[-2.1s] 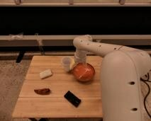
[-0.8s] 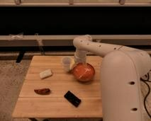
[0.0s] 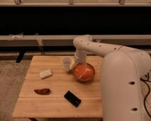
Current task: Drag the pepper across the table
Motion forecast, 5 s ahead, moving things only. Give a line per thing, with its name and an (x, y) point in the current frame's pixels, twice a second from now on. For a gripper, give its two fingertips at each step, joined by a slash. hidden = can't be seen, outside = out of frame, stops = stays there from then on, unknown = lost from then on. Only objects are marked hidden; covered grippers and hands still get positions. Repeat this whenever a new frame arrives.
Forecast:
dark red pepper: (43, 92) (43, 92) (43, 92) (43, 92) (43, 92) (43, 92) (43, 92) (43, 92) hidden hidden (48, 89)
robot's right gripper: (71, 69)/(85, 67) (70, 70)/(84, 67) (64, 77)/(78, 71) (52, 91)/(65, 80) (41, 104)/(51, 88) (41, 102)/(50, 86) (44, 97)/(54, 83) (46, 96)/(52, 87) (49, 92)/(49, 91) (50, 92)/(50, 91) (54, 91)/(55, 91)

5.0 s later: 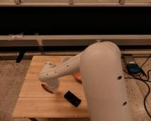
dark red pepper: (48, 89) (48, 89) (48, 89) (48, 89) (48, 89) (48, 89) (48, 89) (49, 87) (53, 87) (59, 87) (66, 87)
robot's right gripper: (54, 91)/(55, 91) (62, 91)/(64, 89) (58, 95)/(66, 87) (50, 99)/(61, 87) (47, 98)/(58, 85) (47, 98)/(58, 85) (51, 95)/(57, 88) (55, 91)/(56, 90) (59, 90)/(59, 90) (64, 92)/(65, 91) (72, 93)/(73, 92)

